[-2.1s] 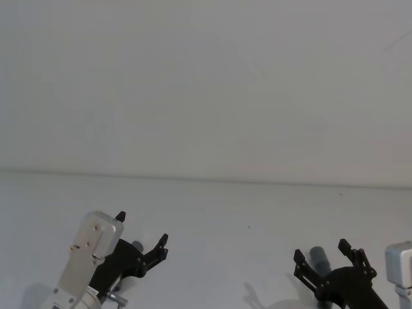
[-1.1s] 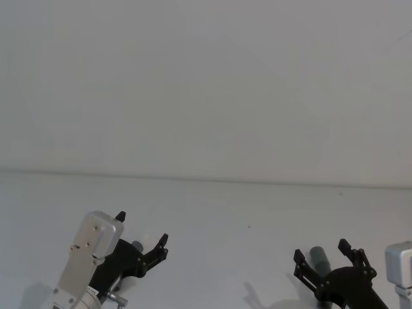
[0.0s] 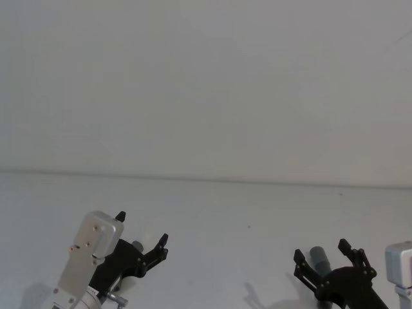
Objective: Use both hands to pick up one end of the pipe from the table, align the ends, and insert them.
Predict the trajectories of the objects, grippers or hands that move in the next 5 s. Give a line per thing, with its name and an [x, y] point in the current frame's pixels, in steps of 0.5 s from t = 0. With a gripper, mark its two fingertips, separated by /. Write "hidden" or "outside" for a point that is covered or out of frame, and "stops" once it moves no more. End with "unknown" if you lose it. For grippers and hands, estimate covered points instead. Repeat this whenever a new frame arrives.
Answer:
robot's left gripper: [126, 214]/[166, 237] [126, 214]/[166, 237] [126, 214]/[166, 237] [126, 214]/[166, 237] [120, 218]/[161, 239] [95, 228]/[138, 245] [84, 232]/[126, 248] [85, 241]/[126, 256] [90, 243]/[129, 260] [97, 241]/[133, 258] [104, 240]/[138, 258]

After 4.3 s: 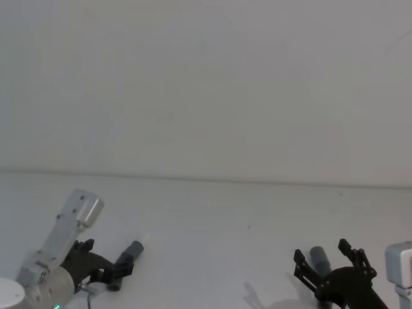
robot's left gripper: [94, 242]/[131, 259] [102, 241]/[137, 258] [108, 239]/[141, 257] [113, 240]/[145, 257] [116, 240]/[148, 257] [121, 243]/[149, 257] [128, 246]/[142, 254] stops
robot's right gripper: [295, 252]/[339, 241] [295, 252]/[339, 241] [295, 252]/[339, 241] [295, 252]/[339, 241] [295, 252]/[339, 241] [295, 252]/[339, 241] [295, 252]/[339, 241] [295, 252]/[339, 241] [295, 252]/[338, 241] [297, 253]/[341, 245] [303, 255]/[345, 247]

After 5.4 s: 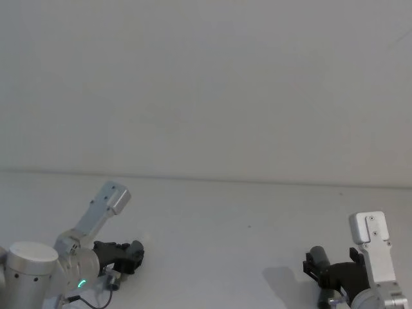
gray hose with white connector: [128, 259] [128, 259] [128, 259] [128, 259] [128, 259] [128, 259] [128, 259] [128, 259] [128, 259] [130, 256] [136, 248]
gray hose with open socket: [324, 278] [324, 278] [324, 278] [324, 278] [324, 278] [325, 278] [325, 278] [327, 277] [328, 277] [326, 272] [321, 258]
robot's left gripper: [130, 247]/[141, 253] [130, 248]/[141, 253] [130, 248]/[141, 253] [130, 247]/[141, 253] [130, 248]/[141, 253] [130, 248]/[141, 253] [130, 248]/[141, 253] [130, 248]/[141, 253] [130, 248]/[141, 253] [131, 248]/[141, 253] [141, 236]/[151, 243]
robot's right gripper: [307, 255]/[348, 249] [309, 265]/[350, 261] [309, 270]/[350, 267] [308, 269]/[349, 269] [307, 270]/[349, 270] [308, 273]/[349, 272] [317, 273]/[339, 273] [324, 273]/[334, 273] [324, 274]/[334, 273] [323, 272]/[332, 271] [316, 256]/[325, 255]

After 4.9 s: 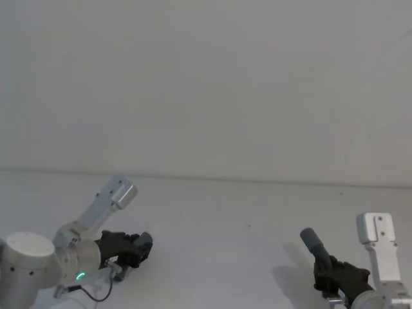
gray hose with white connector: [135, 250] [142, 237] [150, 239] [155, 244] [159, 251] [165, 257] [172, 262] [179, 266] [184, 269] stops
gray hose with open socket: [323, 259] [314, 248] [303, 256] [293, 275] [289, 291] [288, 300] [288, 299] [288, 299] [287, 297] [286, 292] [286, 290]
robot's left gripper: [140, 238]/[150, 245] [152, 224]/[161, 233] [165, 226]/[172, 237] [172, 233]/[176, 246] [177, 242]/[179, 256] [185, 251]/[185, 266] [194, 261]/[192, 276] [202, 264]/[199, 278] [206, 264]/[203, 278] stops
robot's right gripper: [317, 257]/[326, 257] [309, 248]/[318, 246] [298, 255]/[305, 251] [287, 278]/[293, 270] [286, 300]/[290, 291] [286, 308]/[291, 298] [289, 305]/[293, 294] [290, 305]/[294, 293] [287, 307]/[291, 295] [285, 299]/[290, 288] [286, 298]/[290, 287]

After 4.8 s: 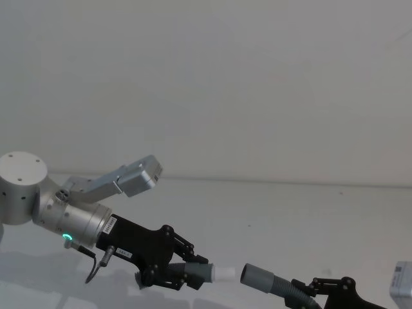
gray hose with open socket: [286, 290] [287, 290] [285, 290] [283, 291] [282, 291] [280, 289] [278, 287] [277, 286] stops
robot's left gripper: [207, 268]/[203, 282] [204, 265]/[201, 279] [207, 265]/[204, 279] [208, 265]/[204, 279] [206, 264]/[202, 278] stops
robot's right gripper: [285, 298]/[289, 287] [286, 299]/[291, 288] [285, 300]/[289, 288] [283, 299]/[287, 287] [282, 300]/[286, 288] [280, 297]/[284, 286] [277, 295]/[281, 284] [275, 294]/[280, 283] stops

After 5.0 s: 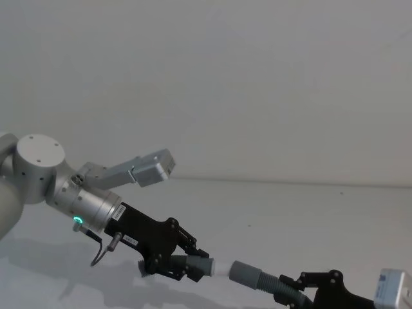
robot's left gripper: [207, 262]/[203, 275] [208, 260]/[204, 273] [208, 260]/[204, 273] [208, 260]/[204, 273] [207, 261]/[203, 274] [203, 263]/[199, 276] [197, 263]/[193, 276] [201, 262]/[196, 275] [203, 261]/[199, 274] stops
robot's right gripper: [274, 295]/[278, 283] [274, 297]/[278, 285] [274, 297]/[278, 285] [274, 299]/[278, 287] [274, 302]/[278, 289] [276, 303]/[279, 290] [277, 302]/[280, 290] [275, 299]/[279, 287] [275, 297]/[278, 285] [274, 295]/[278, 283] [273, 291]/[277, 280]

